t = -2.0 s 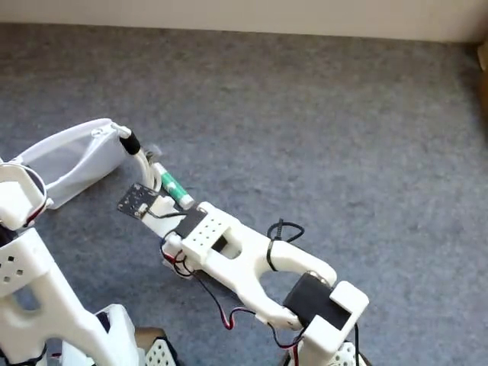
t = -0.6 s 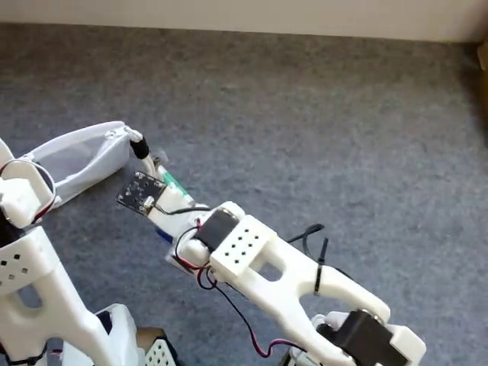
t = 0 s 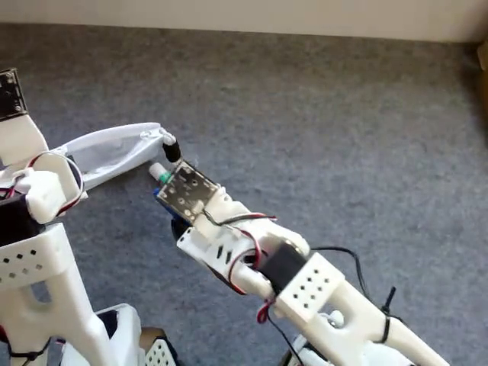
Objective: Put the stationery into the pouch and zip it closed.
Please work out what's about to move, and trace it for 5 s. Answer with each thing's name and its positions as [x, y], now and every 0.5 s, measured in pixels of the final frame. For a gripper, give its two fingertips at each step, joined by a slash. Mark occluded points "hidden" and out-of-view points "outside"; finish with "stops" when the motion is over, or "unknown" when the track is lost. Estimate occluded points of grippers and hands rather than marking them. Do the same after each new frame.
translucent white zipper pouch: [105, 156] [105, 156] [113, 155] [120, 154] [120, 155] [120, 155] [120, 155] [120, 155] [120, 156] [102, 159] [79, 162]
blue marker pen: [179, 217] [174, 200] [157, 163] [134, 130] [103, 137] [99, 129] [95, 122] [106, 130] [113, 156] [96, 166] [72, 172]
left gripper: [63, 164]/[67, 165] [63, 164]/[67, 165] [70, 160]/[75, 162] [79, 157]/[84, 159] [79, 159]/[84, 160] [79, 159]/[84, 160] [79, 159]/[84, 160] [79, 160]/[83, 161] [79, 160]/[83, 162] [61, 168]/[66, 170] [40, 179]/[44, 180]
right gripper: [171, 216]/[179, 208] [162, 197]/[175, 190] [143, 151]/[165, 143] [118, 114]/[143, 105] [85, 120]/[107, 110] [81, 113]/[102, 103] [79, 108]/[98, 98] [83, 105]/[108, 83] [82, 115]/[107, 88] [105, 135]/[129, 111] [134, 157]/[158, 136]

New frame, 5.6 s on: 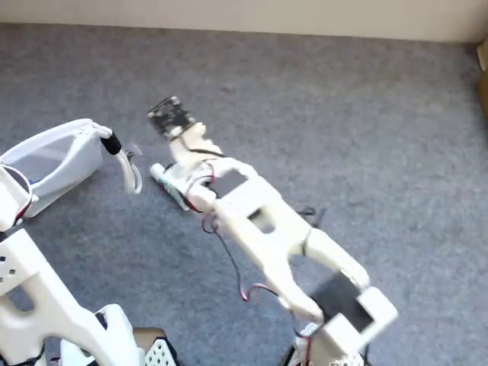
translucent white zipper pouch: [51, 166] [51, 166] [51, 166] [51, 166] [51, 166] [77, 162] [108, 156] [127, 153] stops
blue marker pen: [44, 179] [44, 179] [44, 179] [44, 179] [44, 179] [70, 173] [103, 164] [122, 159] stops
green and white glue stick: [171, 185] [171, 185] [178, 191] [186, 198] [195, 205] [218, 187] [245, 164] [254, 139] [237, 113] [197, 111] [156, 105]
left gripper: [14, 191]/[18, 193] [14, 191]/[18, 193] [14, 191]/[18, 193] [14, 191]/[18, 193] [14, 191]/[18, 193] [37, 179]/[41, 180] [66, 163]/[70, 165] [83, 154]/[88, 156] stops
right gripper: [169, 184]/[192, 167] [168, 197]/[192, 180] [174, 203]/[195, 188] [182, 208]/[199, 195] [191, 212]/[204, 202] [212, 194]/[225, 186] [237, 170]/[252, 164] [246, 149]/[263, 144] [230, 133]/[250, 127] [188, 135]/[216, 126] [146, 124]/[172, 114]

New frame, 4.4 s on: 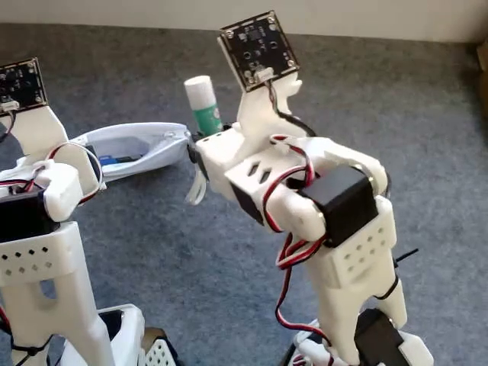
green and white glue stick: [205, 112] [164, 106] [138, 101] [137, 108] [144, 119] [153, 138] [150, 161] [148, 161] stops
right gripper: [196, 137]/[225, 128] [155, 126]/[181, 117] [126, 116]/[152, 106] [124, 117]/[148, 106] [129, 126]/[155, 110] [133, 142]/[161, 119] [141, 162]/[163, 135] [160, 171]/[182, 146] [180, 180]/[202, 157] [186, 175]/[208, 155] [185, 161]/[206, 144]

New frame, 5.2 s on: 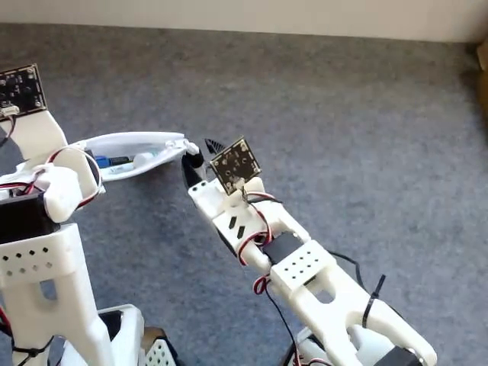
translucent white zipper pouch: [128, 156] [128, 156] [128, 155] [130, 156] [140, 161] [171, 152] [218, 154] [249, 156] [261, 147] stops
blue marker pen: [122, 160] [122, 160] [122, 160] [122, 160] hidden [163, 149] [222, 165] [252, 166] [265, 152] [265, 150] [264, 147]
green and white glue stick: [146, 160] [146, 160] [146, 160] [146, 160] [148, 161] [156, 156] hidden hidden [224, 150] [223, 149] [220, 148]
left gripper: [81, 157]/[85, 159] [81, 157]/[85, 159] [81, 157]/[85, 159] [81, 157]/[90, 157] [82, 154]/[114, 147] [131, 140]/[174, 138] [200, 136]/[244, 148] [213, 145]/[253, 162] [202, 160]/[234, 182] [221, 170]/[246, 204] [231, 168]/[255, 200]
right gripper: [184, 155]/[205, 140] [184, 155]/[204, 141] [183, 155]/[197, 145] [184, 162]/[198, 153] [195, 202]/[206, 194] [206, 221]/[219, 213] [212, 229]/[230, 220] [226, 219]/[245, 212] [253, 200]/[272, 196] [256, 199]/[276, 193] [258, 197]/[278, 191]

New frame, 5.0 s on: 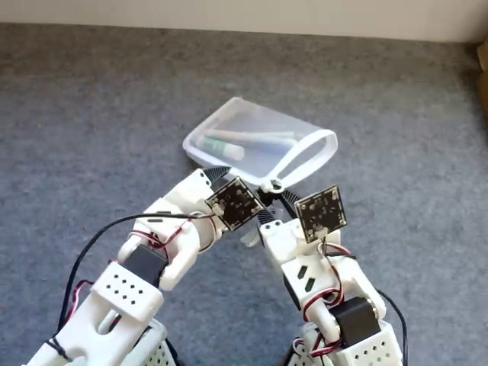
translucent white zipper pouch: [259, 144] [257, 146] [258, 144] [260, 144] [258, 147] [255, 152] [233, 162] [227, 161] [214, 154] [215, 162] [222, 185]
blue marker pen: [264, 147] [260, 149] [260, 146] [260, 144] [257, 147] [250, 153] [230, 164] hidden hidden hidden [243, 192]
green and white glue stick: [220, 148] [218, 149] [219, 149] [221, 152] [221, 155] [218, 159] [203, 172] [195, 169] hidden hidden [231, 162]
left gripper: [231, 168]/[255, 200] [240, 172]/[258, 200] [247, 172]/[252, 189] [251, 171]/[252, 183] [247, 172]/[249, 185] [238, 177]/[240, 188] [210, 187]/[213, 199] [191, 183]/[196, 193] [169, 181]/[175, 188] [164, 187]/[180, 195] [156, 197]/[194, 211]
right gripper: [258, 197]/[278, 191] [253, 204]/[271, 197] [257, 204]/[275, 196] [273, 178]/[294, 174] [288, 159]/[305, 156] [302, 149]/[318, 146] [301, 149]/[318, 146] [301, 149]/[318, 146] [326, 147]/[331, 146] stops

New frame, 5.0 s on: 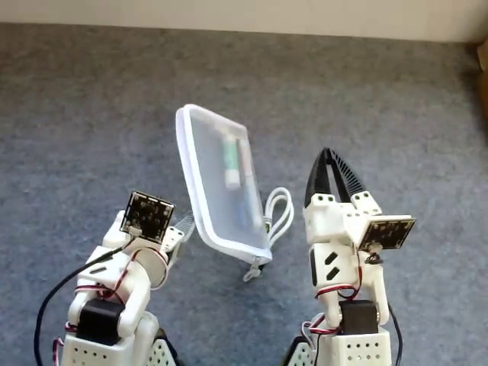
translucent white zipper pouch: [222, 185] [204, 202] stops
blue marker pen: [243, 192] [223, 202] stops
green and white glue stick: [231, 162] [201, 172] [204, 173] [213, 173] stops
left gripper: [156, 197]/[194, 211] [136, 175]/[184, 182] [99, 169]/[158, 176] [85, 162]/[142, 165] [106, 164]/[141, 165] [130, 174]/[133, 176] [155, 194]/[159, 196] [159, 222]/[164, 223] [158, 239]/[163, 240] [158, 246]/[162, 247] [158, 246]/[162, 247]
right gripper: [325, 148]/[329, 148] [316, 149]/[320, 149] [302, 156]/[307, 156] [302, 156]/[307, 156] [301, 158]/[306, 158] [300, 163]/[304, 162] [298, 170]/[303, 169] [291, 223]/[296, 222] [292, 248]/[297, 247] [293, 259]/[297, 257] [293, 259]/[297, 257]

